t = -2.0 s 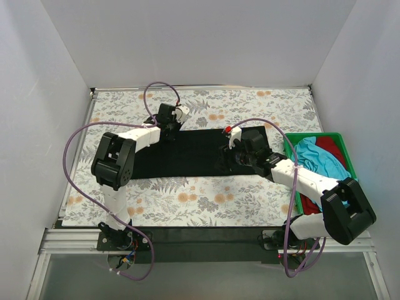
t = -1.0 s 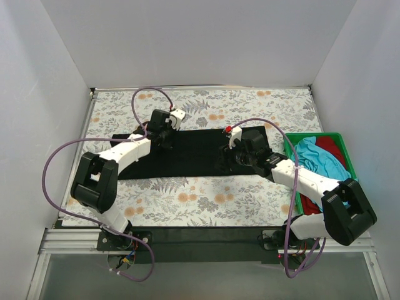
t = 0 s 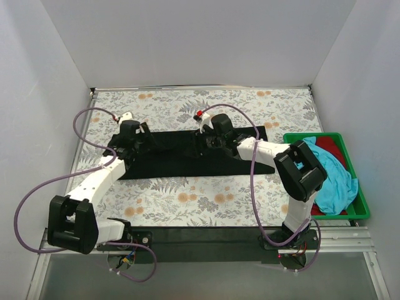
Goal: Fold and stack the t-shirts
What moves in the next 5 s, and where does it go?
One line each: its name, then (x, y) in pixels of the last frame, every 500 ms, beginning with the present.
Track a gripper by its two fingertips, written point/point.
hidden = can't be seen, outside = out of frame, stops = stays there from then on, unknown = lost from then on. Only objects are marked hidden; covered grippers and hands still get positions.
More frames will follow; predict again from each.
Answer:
robot's left gripper: (139, 147)/(155, 141) (143, 158)/(155, 149) (150, 154)/(156, 148) (151, 150)/(153, 148) (149, 133)/(150, 132) (147, 131)/(149, 129) (146, 132)/(148, 130) (142, 137)/(143, 136) (139, 145)/(141, 143) (139, 154)/(141, 152) (138, 144)/(140, 142)
robot's right gripper: (184, 153)/(190, 149) (176, 145)/(182, 141) (175, 144)/(180, 141) (172, 139)/(177, 136) (170, 136)/(174, 132) (170, 140)/(174, 136) (172, 137)/(173, 136) (175, 134)/(176, 133) (177, 146)/(177, 146) (177, 149)/(177, 148) (176, 133)/(176, 132)

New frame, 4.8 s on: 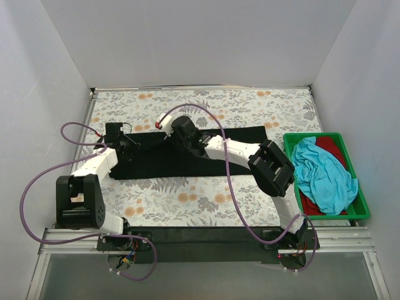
robot's left gripper: (139, 151)/(140, 149) (139, 140)/(141, 138) (137, 136)/(139, 135) (139, 130)/(140, 128) (137, 136)/(138, 134) (137, 147)/(138, 145) (130, 152)/(134, 146) (133, 138)/(137, 133) (141, 154)/(143, 152) (138, 144)/(146, 135) (147, 154)/(157, 145)
robot's right gripper: (176, 138)/(176, 137) (176, 136)/(177, 136) (175, 143)/(175, 142) (175, 135)/(176, 134) (175, 144)/(175, 143) (175, 152)/(175, 151) (174, 163)/(176, 158) (174, 139)/(175, 137) (174, 161)/(175, 160) (197, 151)/(203, 147) (233, 169)/(239, 166)

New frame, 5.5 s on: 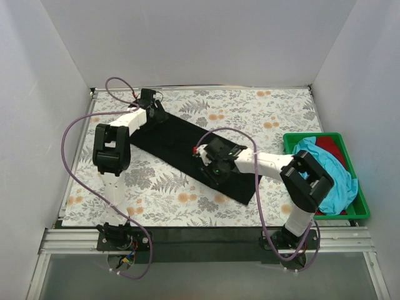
black t-shirt: (193, 154) (184, 154) (182, 154) (182, 154) (182, 154) (182, 154) (182, 154) (183, 154) (184, 154) (181, 147) (177, 139)
robot's left gripper: (153, 129)/(165, 122) (161, 110)/(177, 106) (153, 103)/(172, 97) (162, 181)/(179, 173) (171, 212)/(188, 206) (178, 217)/(191, 213) (184, 217)/(188, 216) (184, 216)/(188, 215) (182, 222)/(185, 221) (181, 209)/(184, 208) (160, 174)/(163, 172)
robot's right gripper: (212, 187)/(217, 182) (169, 194)/(173, 189) (193, 178)/(203, 168) (226, 184)/(236, 179) (227, 189)/(236, 186) (227, 193)/(234, 190) (226, 193)/(232, 191) (229, 194)/(233, 193) (236, 200)/(236, 200) (226, 180)/(227, 180) (208, 148)/(209, 147)

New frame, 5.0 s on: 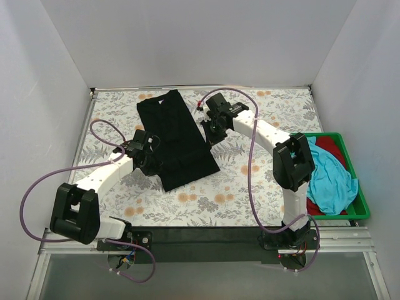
robot's left gripper: (159, 172)/(162, 170) (158, 162)/(161, 160) (151, 164)/(163, 157) (165, 157)/(175, 152) (174, 174)/(179, 172) (176, 174)/(180, 172) (173, 173)/(179, 170) (170, 164)/(176, 162) (158, 152)/(164, 149) (148, 137)/(159, 131) (169, 181)/(174, 178)
robot's right gripper: (208, 147)/(208, 146) (207, 142)/(208, 141) (205, 143)/(209, 142) (203, 141)/(208, 139) (195, 156)/(197, 155) (186, 142)/(188, 141) (190, 137)/(193, 135) (200, 167)/(203, 166) (200, 170)/(202, 169) (199, 167)/(202, 166) (205, 161)/(207, 160)

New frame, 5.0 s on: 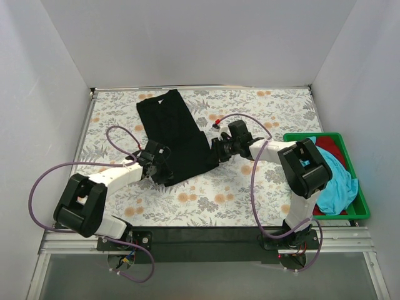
black t-shirt: (177, 139) (183, 141) (190, 145) stops
robot's left gripper: (170, 181)/(174, 178) (171, 183)/(174, 181) (167, 177)/(174, 173) (165, 160)/(169, 156) (157, 161)/(171, 152) (161, 195)/(176, 189) (161, 192)/(175, 185) (165, 189)/(172, 186) (169, 187)/(172, 186) stops
robot's right gripper: (206, 162)/(208, 162) (217, 172)/(218, 172) (218, 164)/(220, 163) (208, 148)/(210, 148) (218, 143)/(225, 142) (225, 173)/(236, 170) (222, 179)/(233, 176) (222, 182)/(232, 179) (219, 180)/(228, 178) (219, 181)/(227, 179) (221, 181)/(222, 181)

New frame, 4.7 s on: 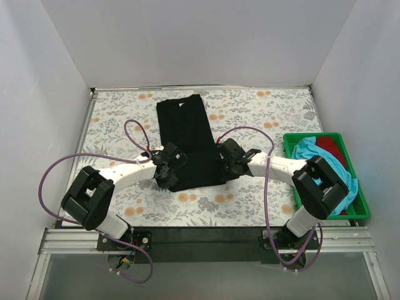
black t-shirt: (190, 144) (191, 149) (196, 172) (193, 156) (193, 148) (191, 146) stops
robot's left gripper: (169, 187)/(172, 186) (169, 192)/(173, 191) (174, 217)/(178, 216) (164, 174)/(167, 172) (163, 140)/(166, 139) (162, 136)/(165, 135) (149, 129)/(165, 121) (156, 134)/(167, 130) (162, 128)/(170, 126) (158, 121)/(174, 114) (171, 158)/(175, 156)
robot's right gripper: (220, 180)/(225, 179) (222, 185)/(223, 185) (237, 212)/(237, 212) (223, 165)/(224, 165) (221, 136)/(221, 136) (215, 134)/(216, 134) (216, 128)/(222, 127) (202, 127)/(207, 124) (202, 125)/(206, 124) (205, 127)/(208, 127) (184, 152)/(187, 152)

